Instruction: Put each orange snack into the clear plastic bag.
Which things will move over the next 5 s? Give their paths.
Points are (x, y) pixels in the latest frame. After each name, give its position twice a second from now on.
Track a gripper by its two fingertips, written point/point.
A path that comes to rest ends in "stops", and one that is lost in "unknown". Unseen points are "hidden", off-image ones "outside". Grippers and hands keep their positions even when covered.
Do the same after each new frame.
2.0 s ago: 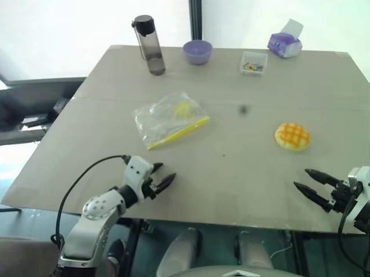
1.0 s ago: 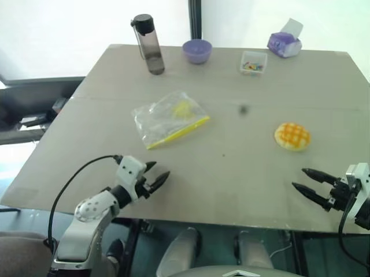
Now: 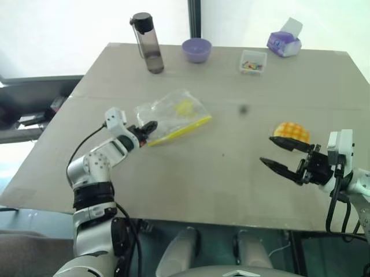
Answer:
clear plastic bag with yellow zipper: (173, 117) (182, 117) (208, 132) (212, 137) (215, 126) (218, 113) (212, 112) (211, 113) (210, 112) (210, 110) (210, 107)
left gripper: (157, 122)/(156, 126) (166, 130)/(165, 132) (185, 139)/(184, 141) (192, 142)/(191, 144) (189, 129)/(191, 131) (185, 116)/(192, 122) (187, 125)/(193, 135) (186, 127)/(193, 137) (189, 129)/(194, 137) (190, 127)/(193, 130) (191, 125)/(193, 126)
right gripper: (260, 158)/(269, 138) (250, 156)/(260, 136) (238, 152)/(246, 137) (240, 146)/(243, 134) (242, 132)/(243, 129) (242, 119)/(244, 116) (237, 116)/(238, 114) (235, 115)/(237, 113) (234, 115)/(237, 111) (230, 118)/(239, 105) (223, 123)/(243, 109)

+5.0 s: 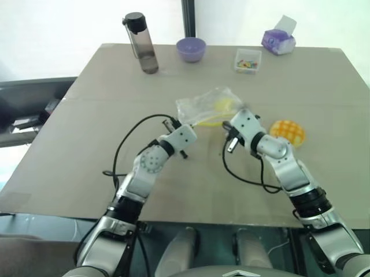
clear plastic bag with yellow zipper: (210, 107) (212, 112) (212, 116) (212, 113) (212, 110) (212, 111) (211, 114) (214, 116) (220, 121) (220, 122) (224, 123)
round orange grid-patterned bun: (287, 134) (285, 133) (283, 132) (285, 133) (286, 134) (274, 133) (252, 132) (238, 138) (232, 124) (231, 114) (231, 124)
left gripper: (191, 125)/(193, 126) (196, 130)/(198, 132) (199, 133)/(201, 135) (196, 128)/(198, 130) (193, 123)/(194, 125) (193, 125)/(195, 127) (194, 132)/(195, 134) (197, 134)/(198, 136) (208, 140)/(210, 143) (213, 143)/(214, 145) (210, 138)/(212, 140)
right gripper: (223, 123)/(243, 109) (223, 120)/(236, 108) (231, 122)/(241, 114) (250, 128)/(266, 120) (269, 134)/(291, 126) (265, 137)/(282, 129) (252, 138)/(259, 133) (240, 144)/(246, 138) (234, 131)/(239, 125) (232, 127)/(236, 119) (241, 148)/(250, 128)

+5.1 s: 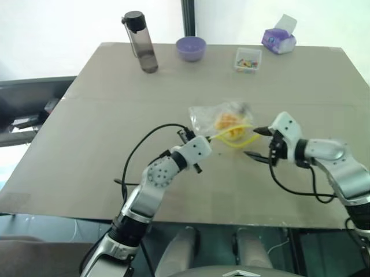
clear plastic bag with yellow zipper: (225, 123) (225, 123) (231, 121) (236, 118) (239, 119) (236, 122) (236, 123) (236, 124) (235, 124) stops
round orange grid-patterned bun: (231, 126) (232, 126) (235, 123) (238, 120) (241, 119) (238, 124) (236, 125) stops
left gripper: (209, 137)/(211, 139) (208, 137)/(210, 139) (210, 129)/(212, 132) (212, 120)/(214, 123) (212, 114)/(213, 117) (212, 116)/(213, 119) (213, 117)/(214, 120) (214, 117)/(215, 120) (213, 118)/(214, 121) stops
right gripper: (243, 152)/(253, 130) (254, 137)/(264, 115) (261, 126)/(266, 114) (270, 114)/(271, 108) (267, 114)/(270, 104) (231, 125)/(234, 110) (217, 125)/(219, 111) (215, 128)/(214, 113) (216, 127)/(217, 112) (217, 127)/(218, 115) (219, 124)/(220, 121)

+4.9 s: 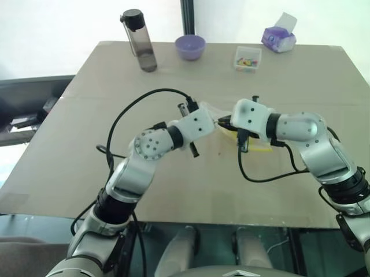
clear plastic bag with yellow zipper: (234, 127) (233, 126) (222, 125) (225, 125) stops
round orange grid-patterned bun: (235, 127) (235, 127) (226, 130) (231, 128) stops
left gripper: (214, 120)/(215, 122) (210, 124)/(212, 126) (195, 120)/(196, 122) (202, 126)/(203, 128) (204, 134)/(207, 136) stops
right gripper: (217, 122)/(218, 119) (228, 128)/(228, 125) (264, 125)/(265, 122) (235, 131)/(235, 127) (231, 137)/(232, 133) (227, 143)/(229, 136) (224, 144)/(228, 132) (225, 142)/(226, 138) (225, 141)/(226, 137) (226, 142)/(226, 138) (232, 143)/(233, 140)

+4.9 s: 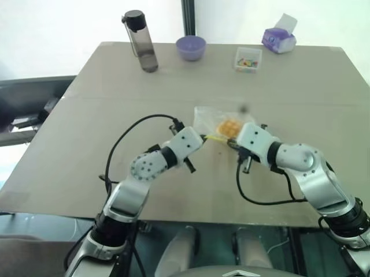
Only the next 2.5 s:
clear plastic bag with yellow zipper: (227, 127) (227, 127) (231, 110) (231, 106) (224, 128) (219, 141)
round orange grid-patterned bun: (231, 129) (235, 131) (233, 115) (231, 109) (229, 125) (228, 134)
left gripper: (206, 135)/(208, 137) (201, 132)/(203, 134) (204, 98)/(206, 101) (204, 92)/(207, 96) (193, 126)/(202, 141) (179, 148)/(194, 167)
right gripper: (227, 143)/(227, 140) (254, 143)/(255, 140) (267, 97)/(269, 93) (272, 95)/(274, 91) (274, 125)/(276, 121) (278, 148)/(280, 145)

